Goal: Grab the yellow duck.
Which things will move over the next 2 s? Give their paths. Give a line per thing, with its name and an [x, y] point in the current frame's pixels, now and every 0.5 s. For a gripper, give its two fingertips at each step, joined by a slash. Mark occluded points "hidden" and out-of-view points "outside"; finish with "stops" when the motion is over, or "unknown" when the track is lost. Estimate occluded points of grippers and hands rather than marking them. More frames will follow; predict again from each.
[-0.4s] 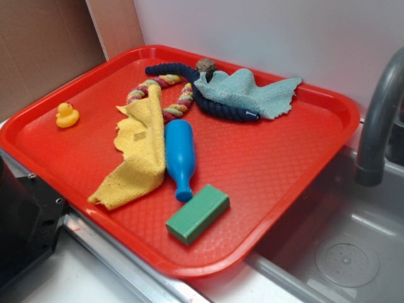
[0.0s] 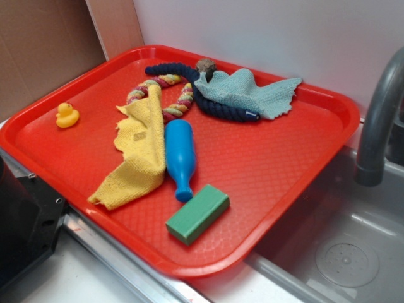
robot's right gripper: outside outside/[25, 63] [30, 103]/[73, 102] [44, 122]/[82, 126] [63, 114]/[92, 122]

